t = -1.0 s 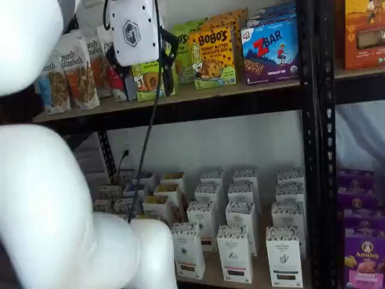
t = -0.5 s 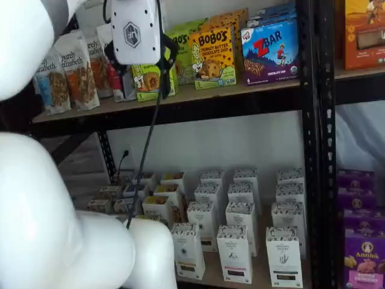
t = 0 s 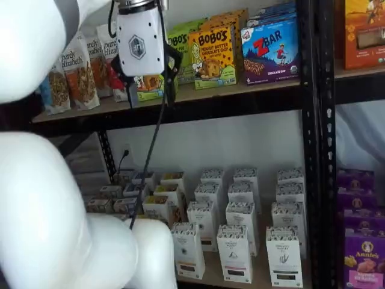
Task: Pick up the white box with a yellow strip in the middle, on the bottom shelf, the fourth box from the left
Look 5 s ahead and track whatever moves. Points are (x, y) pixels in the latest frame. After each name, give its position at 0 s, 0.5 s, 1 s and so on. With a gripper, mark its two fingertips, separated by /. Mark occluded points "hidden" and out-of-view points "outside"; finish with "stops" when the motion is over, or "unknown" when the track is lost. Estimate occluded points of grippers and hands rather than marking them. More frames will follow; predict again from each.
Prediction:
gripper: (135, 101)/(169, 100) (141, 120)/(173, 119) (143, 139)/(174, 139) (145, 156)/(174, 155) (144, 168)/(172, 168) (144, 176)/(171, 177) (149, 187)/(175, 188) (152, 200)/(177, 202) (155, 210)/(179, 211) (161, 215)/(184, 217) (165, 222)/(188, 224)

